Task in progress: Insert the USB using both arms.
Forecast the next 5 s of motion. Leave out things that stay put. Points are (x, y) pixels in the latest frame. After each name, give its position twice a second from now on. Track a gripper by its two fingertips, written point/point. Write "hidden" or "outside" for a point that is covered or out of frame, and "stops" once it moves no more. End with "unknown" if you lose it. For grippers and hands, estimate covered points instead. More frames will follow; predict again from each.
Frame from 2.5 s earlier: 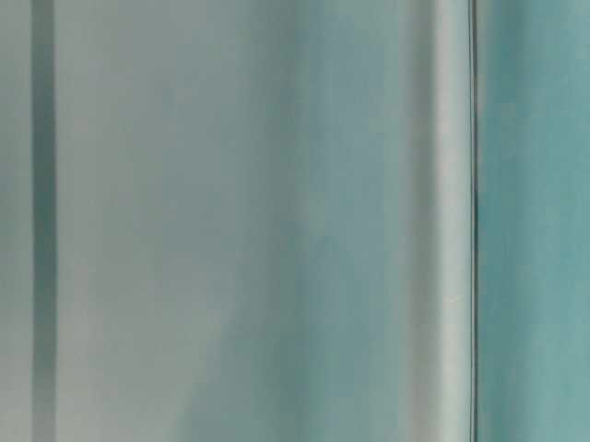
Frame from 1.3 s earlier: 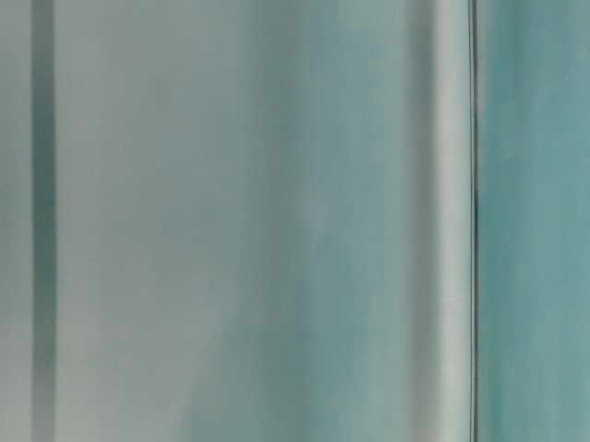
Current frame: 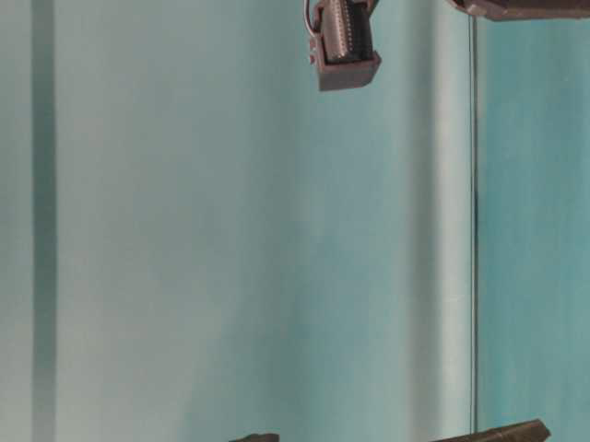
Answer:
left gripper: (546, 428)/(546, 440) (548, 429)/(548, 440) (550, 430)/(550, 440) (567, 432)/(562, 440) (587, 415)/(584, 440) (588, 393)/(588, 428) (588, 391)/(588, 417) (588, 393)/(588, 415) (588, 396)/(588, 416) (588, 405)/(588, 417) (532, 435)/(527, 439)
right gripper: (588, 9)/(588, 0) (588, 25)/(588, 2) (588, 29)/(588, 3) (588, 20)/(588, 8) (588, 11)/(588, 2) (588, 11)/(588, 2) (588, 11)/(588, 2) (588, 7)/(588, 1) (588, 3)/(588, 0) (586, 13)/(587, 4) (491, 23)/(509, 14)

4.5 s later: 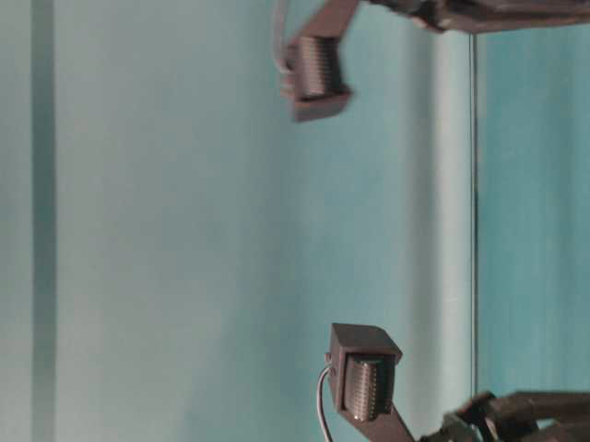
black USB plug with metal tip: hidden (497, 27) (416, 40) (333, 53) (281, 35) (320, 81) (303, 99) (296, 123) (297, 136) (307, 139) (313, 141)
black USB socket with cable: hidden (526, 429) (417, 411) (305, 393) (289, 337) (291, 276) (303, 243) (307, 216) (312, 199) (314, 196) (319, 194)
left gripper: (588, 403)/(588, 416) (536, 435)/(530, 439) (414, 415)/(427, 420) (291, 393)/(323, 400) (271, 334)/(311, 338) (272, 276)/(312, 275) (284, 243)/(325, 241) (286, 215)/(328, 213) (291, 198)/(333, 195) (293, 194)/(335, 193) (299, 191)/(341, 190)
right gripper: (588, 13)/(588, 4) (494, 23)/(512, 14) (413, 39)/(431, 27) (333, 55)/(350, 41) (274, 33)/(296, 31) (308, 82)/(336, 77) (291, 101)/(319, 95) (283, 127)/(313, 120) (284, 139)/(315, 133) (294, 144)/(326, 137) (300, 146)/(331, 140)

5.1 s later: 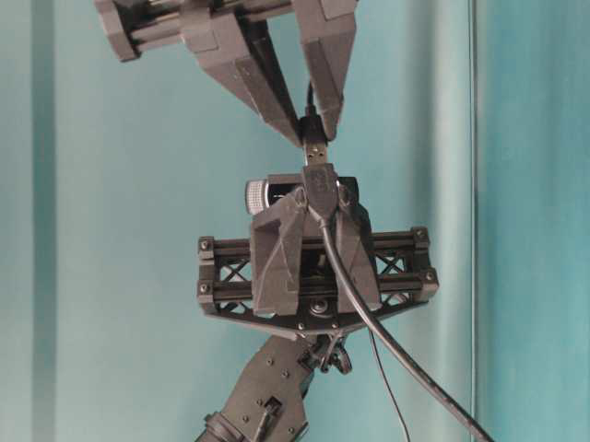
black USB plug with metal tip: (313, 141) (321, 143) (325, 147) (331, 154) (332, 155) (330, 150) (333, 143) (356, 144) (442, 149) (539, 158) (575, 166)
black USB socket with cable: (321, 193) (329, 188) (333, 188) (337, 186) (339, 190) (337, 189) (337, 181) (364, 183) (453, 191) (548, 204) (583, 211)
left gripper: (301, 190)/(342, 189) (310, 184)/(351, 183) (312, 184)/(355, 183) (315, 177)/(358, 175) (317, 179)/(359, 177) (314, 176)/(357, 175) (315, 168)/(358, 168) (345, 171)/(382, 172) (449, 181)/(467, 184) (556, 195)/(558, 198) (568, 209)/(566, 210)
right gripper: (301, 146)/(332, 140) (308, 148)/(338, 140) (312, 155)/(342, 148) (316, 165)/(349, 157) (318, 168)/(351, 161) (317, 166)/(350, 158) (292, 175)/(376, 158) (249, 121)/(325, 117) (169, 57)/(205, 47) (146, 30)/(157, 12) (150, 13)/(159, 9)

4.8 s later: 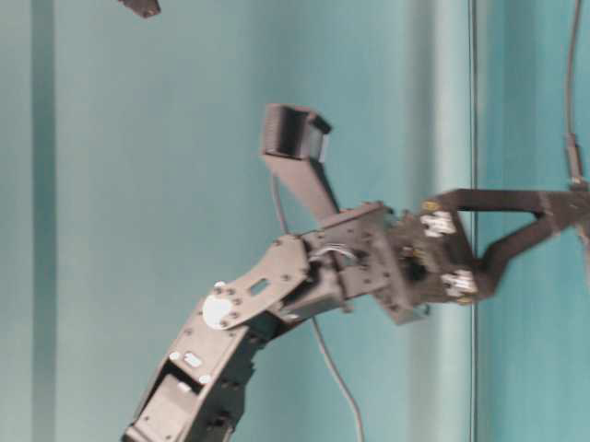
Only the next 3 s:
left gripper: (588, 203)/(588, 204) (539, 217)/(536, 217) (489, 232)/(484, 229) (448, 244)/(442, 239) outside outside outside
right gripper: (147, 16)/(158, 10) (153, 10)/(161, 7) (159, 5)/(164, 3) (163, 0)/(167, 0) outside outside outside

